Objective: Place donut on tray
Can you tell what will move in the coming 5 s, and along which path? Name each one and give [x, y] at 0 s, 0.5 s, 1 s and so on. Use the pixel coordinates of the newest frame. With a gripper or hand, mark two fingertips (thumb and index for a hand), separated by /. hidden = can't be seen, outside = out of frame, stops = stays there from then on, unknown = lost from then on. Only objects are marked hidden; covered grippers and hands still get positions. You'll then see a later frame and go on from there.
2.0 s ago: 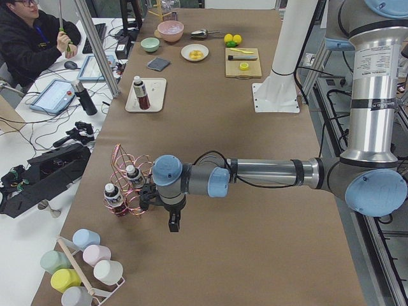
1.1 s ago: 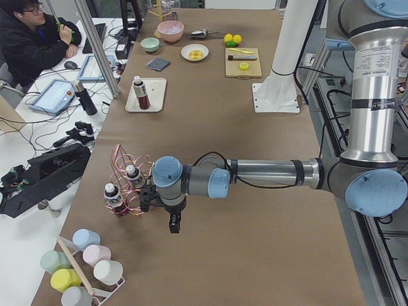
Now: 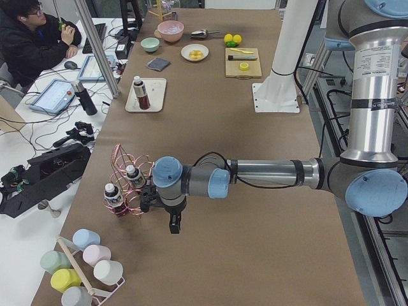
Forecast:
right gripper: outside outside outside outside outside [196, 25]/[196, 24] [193, 37]/[193, 35] [194, 41]/[194, 39] [194, 44]/[194, 43] stops
hand on the left: [66, 26]/[71, 29] [65, 26]/[71, 29] [65, 26]/[71, 29] [65, 27]/[71, 29] [65, 28]/[71, 30] [64, 29]/[70, 30] [64, 28]/[70, 29] [59, 26]/[65, 26] [53, 24]/[60, 21] [48, 22]/[55, 17] [50, 20]/[57, 20]
hand on the right: [69, 48]/[68, 56] [69, 48]/[68, 56] [69, 48]/[68, 56] [69, 48]/[68, 56] [69, 49]/[68, 56] [69, 49]/[68, 57] [69, 49]/[68, 57] [67, 35]/[66, 40] [63, 20]/[64, 21] [60, 4]/[63, 2] [61, 4]/[63, 2]

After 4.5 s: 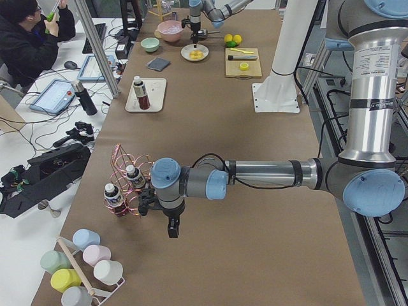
white plate with donut: [194, 52] [191, 52] [188, 53] [184, 54] [171, 63] [157, 73] [150, 80] [149, 84] [149, 88] stops
right gripper: [195, 48]/[195, 46] [193, 47]/[193, 45] [190, 46]/[190, 45] [187, 46]/[187, 45] [175, 55]/[175, 54] [163, 64]/[164, 62] [155, 70]/[157, 68] [153, 72]/[157, 69] [151, 74]/[157, 70] [161, 56]/[165, 54] [171, 39]/[173, 37]
hand on the left: [48, 22]/[55, 17] [50, 20]/[57, 20] [52, 19]/[59, 23] [54, 18]/[61, 26] [56, 21]/[64, 28] [57, 25]/[66, 30] [58, 28]/[66, 30] [56, 30]/[64, 29] [55, 32]/[63, 29] [56, 34]/[63, 30] [57, 35]/[64, 32]
hand on the right: [60, 4]/[62, 1] [61, 4]/[63, 2] [61, 4]/[63, 2] [62, 4]/[63, 2] [60, 4]/[60, 2] [58, 4]/[57, 1] [57, 4]/[55, 1] stops

